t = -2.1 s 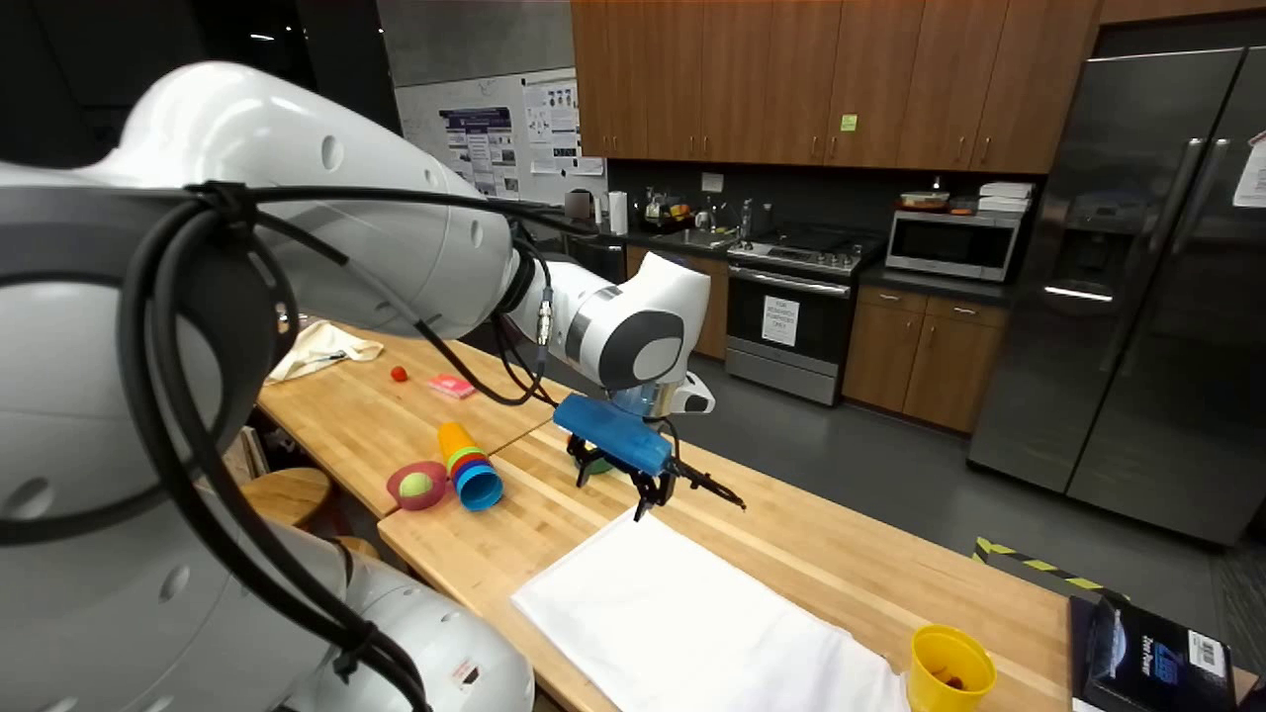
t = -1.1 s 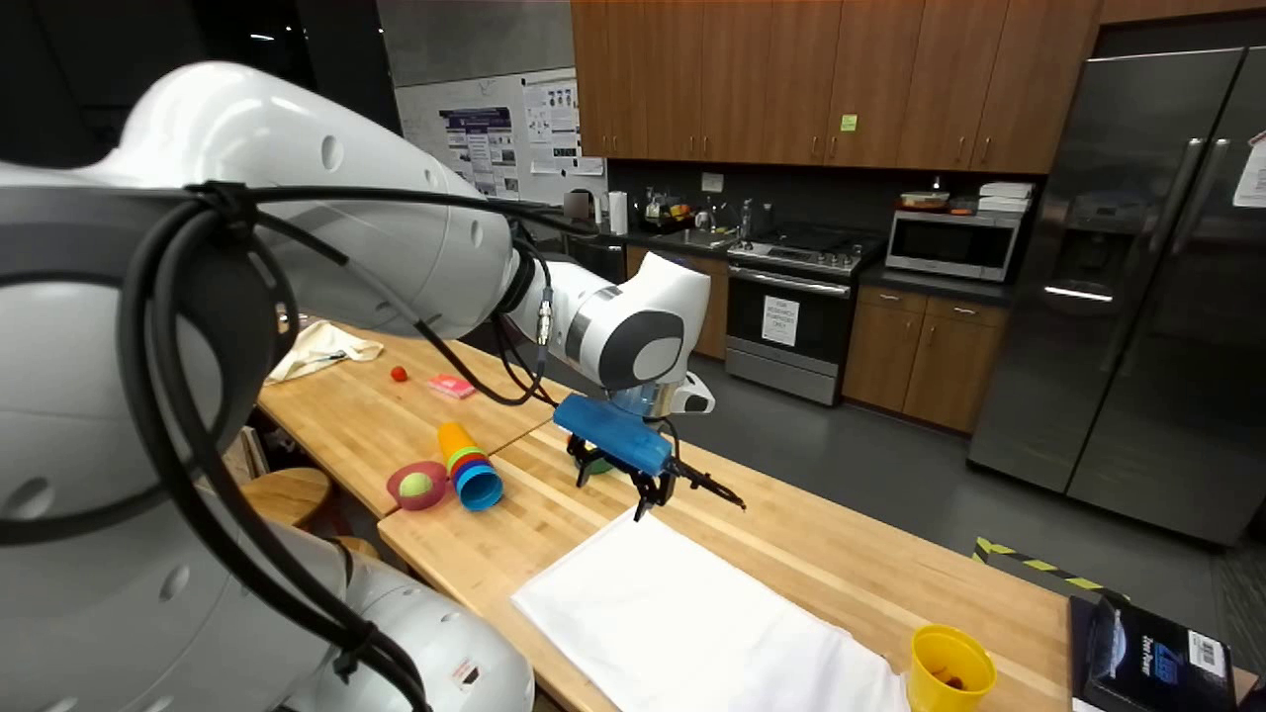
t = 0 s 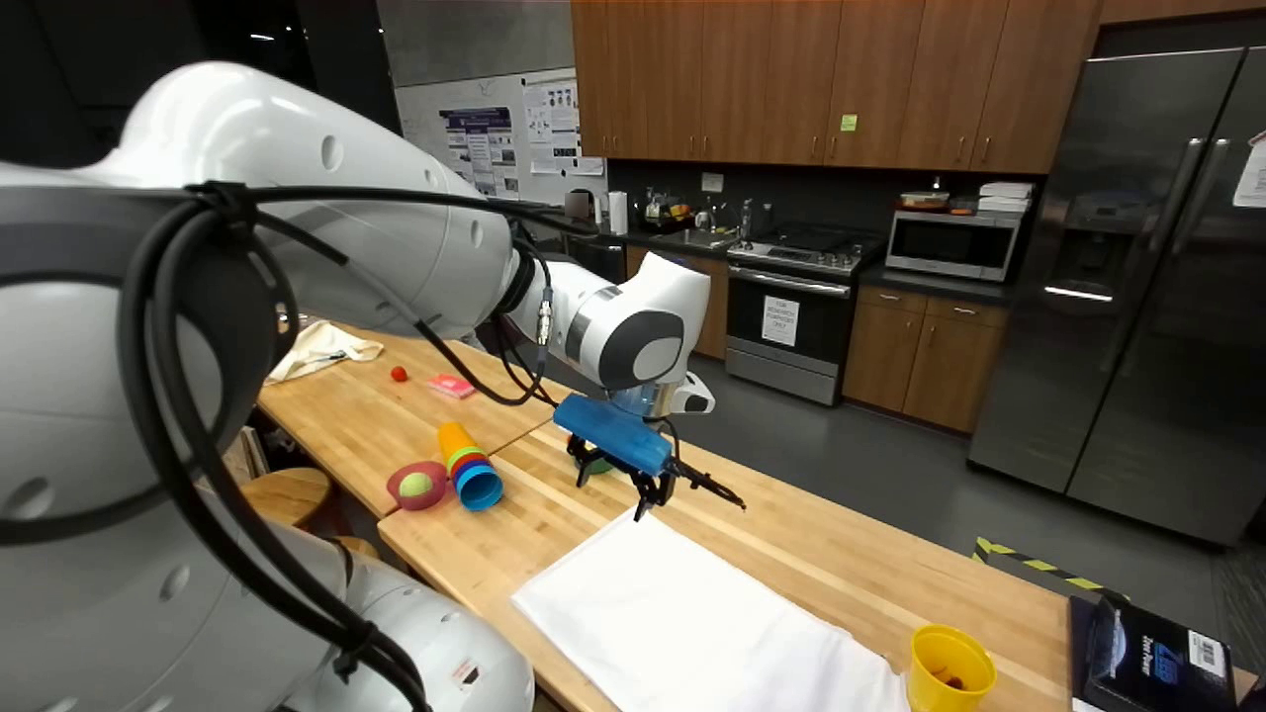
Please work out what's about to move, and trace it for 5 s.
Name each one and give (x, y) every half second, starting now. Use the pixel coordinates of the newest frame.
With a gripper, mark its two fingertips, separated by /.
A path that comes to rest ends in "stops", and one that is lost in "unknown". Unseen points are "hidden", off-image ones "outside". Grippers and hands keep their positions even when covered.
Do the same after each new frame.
gripper: (636, 517)/(584, 487) (636, 517)/(584, 487) (636, 517)/(584, 487) (636, 517)/(584, 487) (619, 524)/(564, 495) (593, 533)/(536, 504) (593, 533)/(536, 504) (593, 533)/(536, 503) (603, 529)/(545, 506) (637, 546)/(587, 520) (664, 561)/(619, 530)

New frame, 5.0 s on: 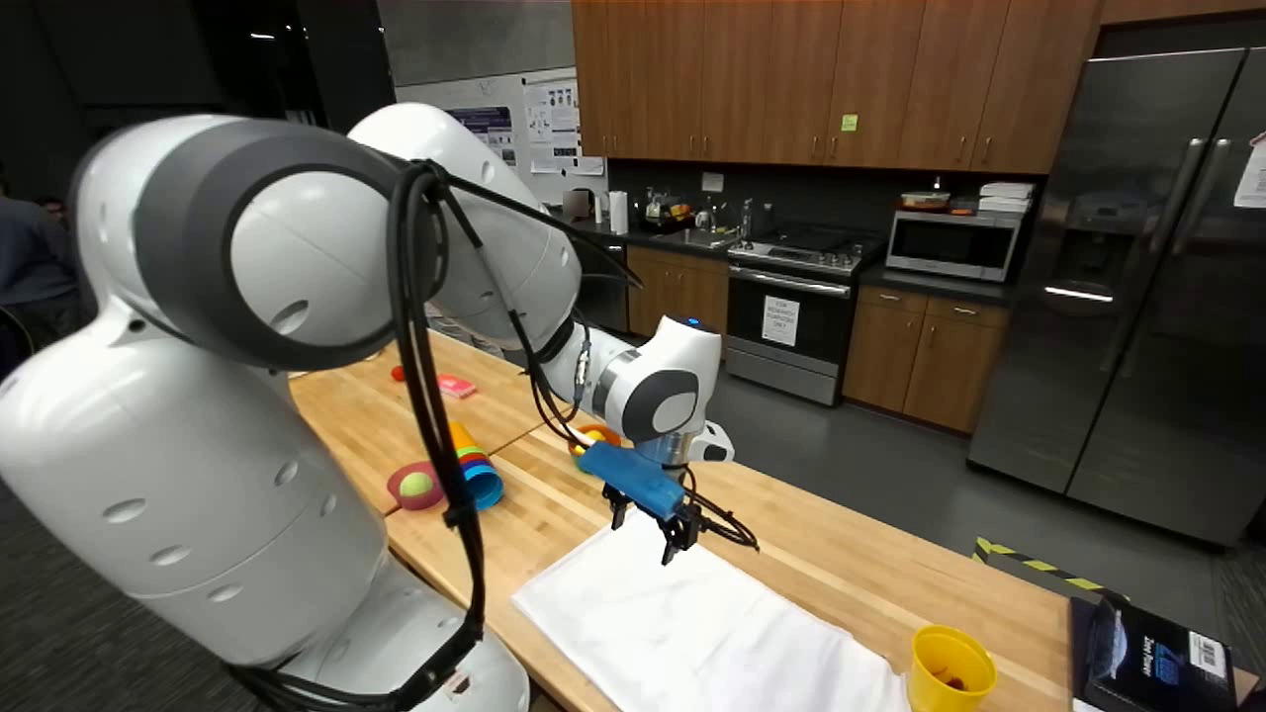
gripper: (664, 561)/(619, 530) (664, 561)/(618, 530) (719, 586)/(668, 559) (789, 603)/(729, 589) (788, 601)/(729, 587) (788, 601)/(729, 587) (809, 603)/(747, 593) (865, 615)/(796, 614) (864, 614)/(796, 614) (919, 623)/(844, 622) (987, 649)/(902, 649)

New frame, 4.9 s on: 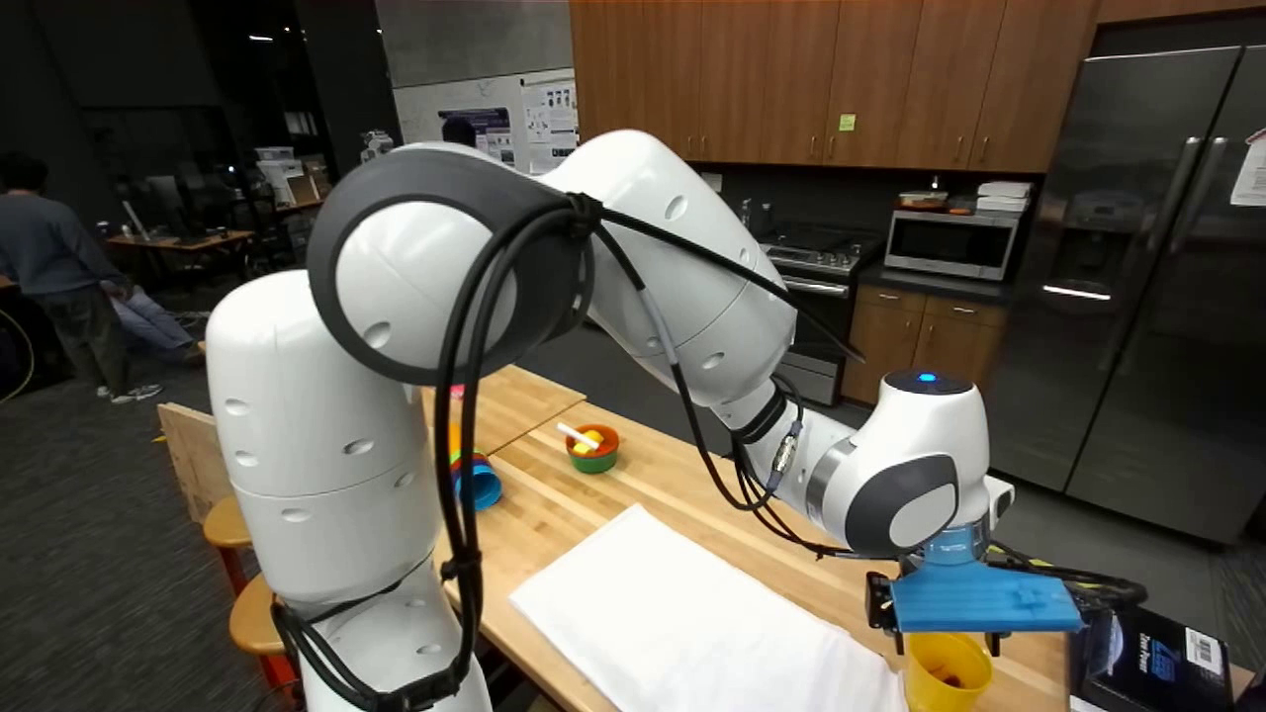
yellow plastic cup: (947, 672) (947, 672) (947, 672) (947, 673) (947, 673) (946, 674) (959, 665) (956, 614) (881, 548) (847, 520) (829, 513)
gripper: (989, 649)/(904, 649) (981, 648)/(896, 647) (959, 646)/(879, 647) (940, 651)/(863, 653) (939, 671)/(863, 668) (925, 676)/(888, 673) (925, 656)/(921, 656) (933, 606)/(930, 606) (846, 540)/(843, 541) (814, 515)/(812, 517) (812, 515)/(810, 517)

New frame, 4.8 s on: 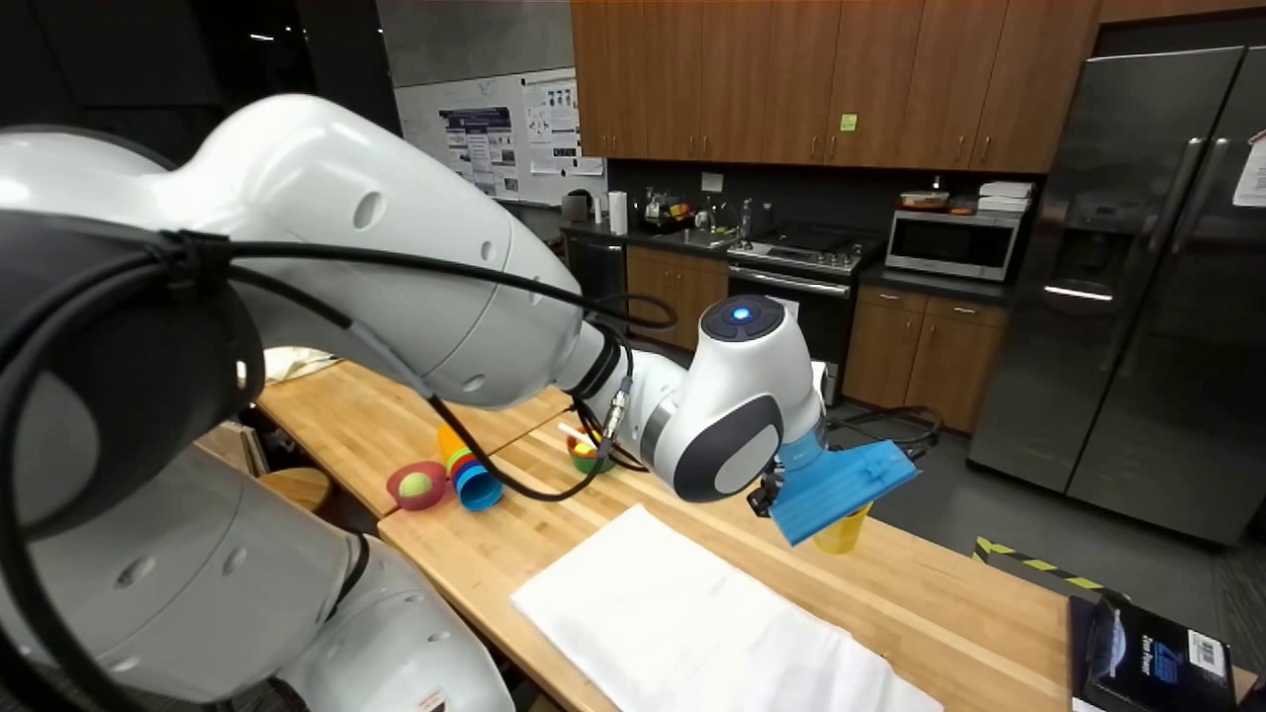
yellow plastic cup: (839, 512) (813, 514) (760, 499) (716, 463) (703, 465) (701, 490) (699, 515) (696, 534) (694, 551) (692, 566) (690, 568)
gripper: (813, 515)/(810, 517) (808, 517)/(806, 519) (732, 507)/(730, 509) (701, 463)/(699, 465) (675, 466)/(674, 468) (676, 484)/(674, 486) (685, 513)/(684, 515) (684, 554)/(683, 556) (688, 549)/(685, 552) (693, 540)/(680, 555) (694, 538)/(679, 557)

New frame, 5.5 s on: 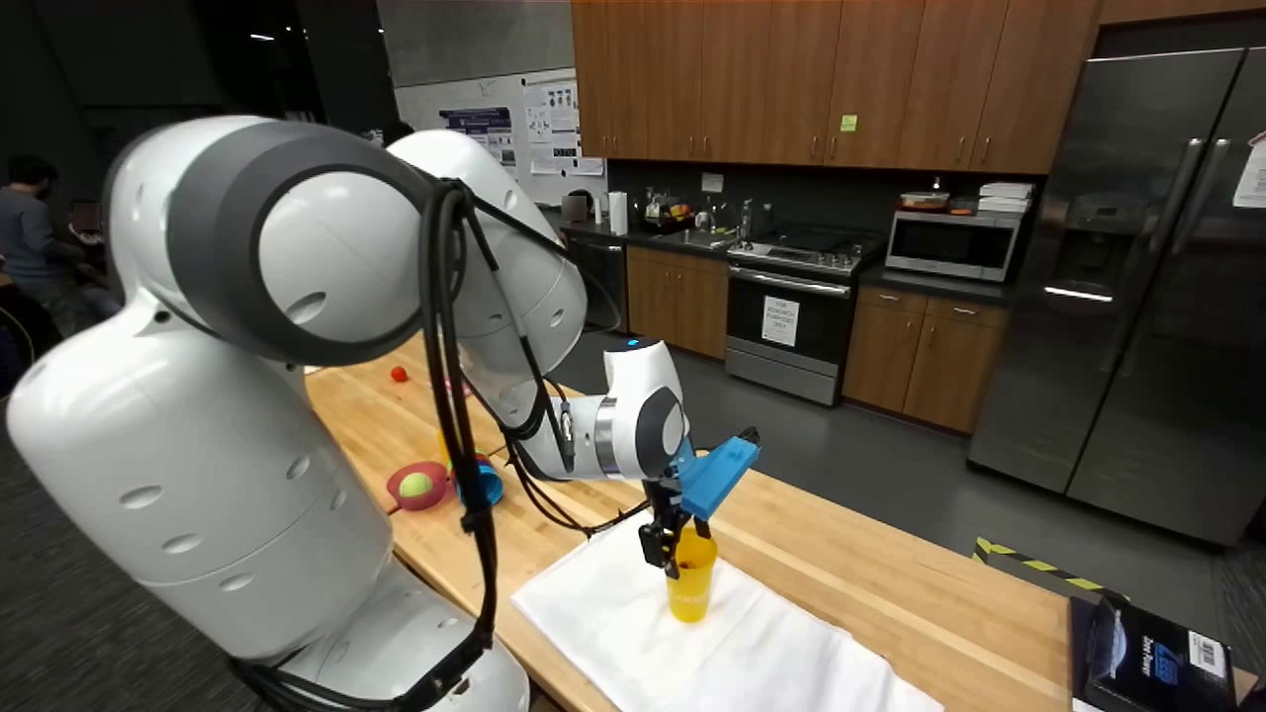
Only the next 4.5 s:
gripper: (704, 537)/(676, 574) (697, 536)/(681, 579) (754, 522)/(729, 568) (805, 540)/(762, 575) (809, 542)/(765, 575) (817, 577)/(766, 603) (872, 676)/(806, 679) outside/(874, 701) outside/(910, 702) outside/(908, 701)

